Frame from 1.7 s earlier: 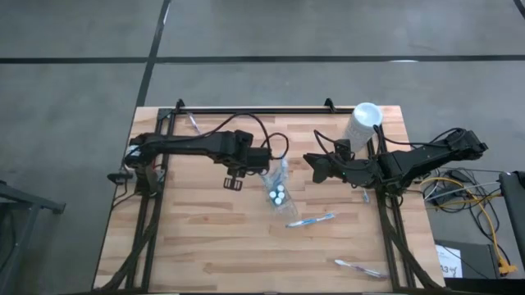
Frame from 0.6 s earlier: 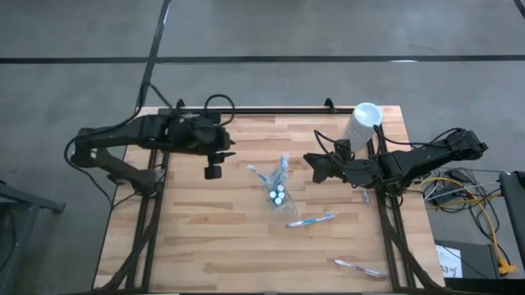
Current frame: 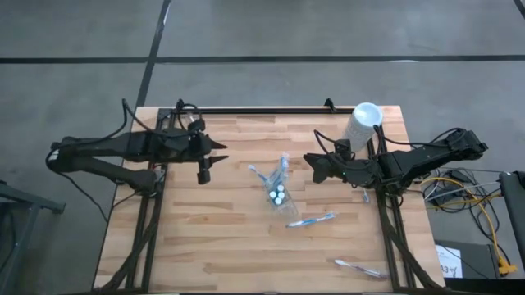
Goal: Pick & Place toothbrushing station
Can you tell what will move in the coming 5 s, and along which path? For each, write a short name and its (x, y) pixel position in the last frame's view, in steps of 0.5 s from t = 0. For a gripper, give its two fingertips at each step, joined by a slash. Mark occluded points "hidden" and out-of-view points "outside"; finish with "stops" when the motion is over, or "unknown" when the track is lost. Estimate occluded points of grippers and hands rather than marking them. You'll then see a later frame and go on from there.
robot's left gripper: (225, 145)/(226, 153) (223, 143)/(225, 150) (215, 136)/(219, 141) (203, 137)/(209, 139) (196, 142)/(202, 141) (196, 145)/(202, 143) (202, 146)/(208, 145) (201, 147)/(207, 145) (204, 148)/(205, 148) (207, 147)/(207, 147) (209, 139)/(209, 139)

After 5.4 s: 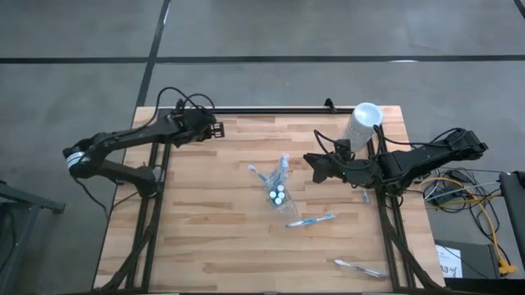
wrapped pale toothbrush: hidden hidden (219, 107) (226, 122) (236, 140) (248, 163) (267, 190) (277, 210) (285, 219) (290, 222) (290, 222)
robot's left gripper: (208, 129)/(209, 129) (214, 124)/(214, 124) (221, 111)/(221, 111) (225, 117)/(225, 117) (227, 135)/(227, 135) (241, 159)/(241, 159) (264, 183)/(264, 183) (274, 210)/(274, 210) (284, 217)/(284, 218) (289, 220)/(289, 220) (289, 221)/(289, 221)

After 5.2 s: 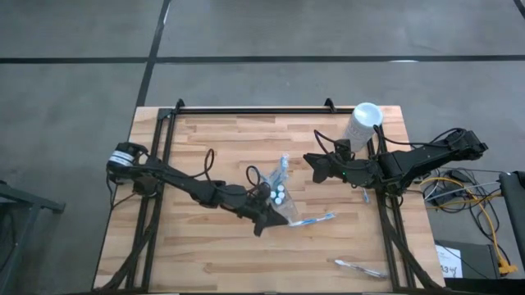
robot's left gripper: (287, 220)/(288, 221) (284, 219)/(284, 219) (284, 218)/(284, 221) (283, 215)/(283, 220) (276, 206)/(275, 213) (264, 196)/(265, 203) (257, 198)/(258, 206) (240, 181)/(243, 195) (213, 170)/(213, 185) (202, 175)/(200, 189) (203, 181)/(200, 194)

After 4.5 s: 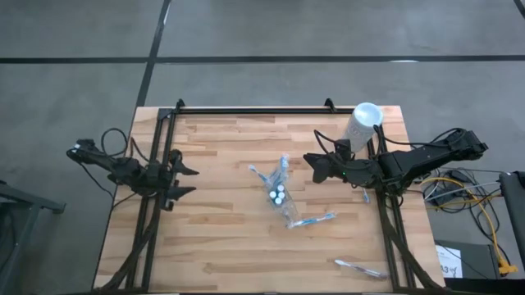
robot's right gripper: (304, 156)/(307, 155) (304, 156)/(307, 155) (304, 156)/(307, 155) (304, 156)/(307, 155) (304, 156)/(307, 155) (302, 165)/(304, 161) (321, 161)/(324, 157) (351, 167)/(355, 165) (342, 174)/(346, 172) (355, 192)/(359, 191) (360, 197)/(365, 195)

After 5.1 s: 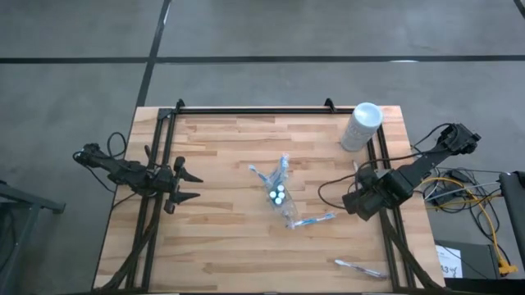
robot's right gripper: (359, 198)/(363, 196) (358, 199)/(363, 197) (362, 200)/(368, 197) (364, 197)/(373, 193) (362, 198)/(370, 196) (356, 207)/(363, 206) (333, 190)/(338, 190) (337, 174)/(342, 173) (342, 169)/(346, 169) (343, 182)/(347, 179) (340, 183)/(344, 180)

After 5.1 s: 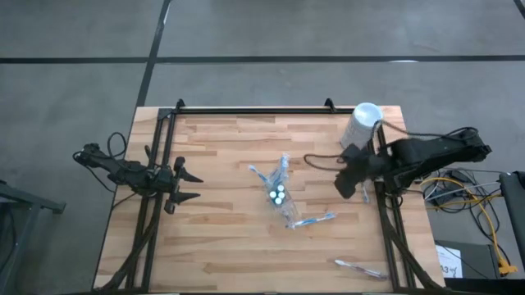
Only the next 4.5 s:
robot's right gripper: (337, 179)/(340, 175) (340, 162)/(342, 158) (341, 180)/(343, 177) (360, 191)/(363, 189) (369, 197)/(372, 194) (365, 198)/(367, 197) stops

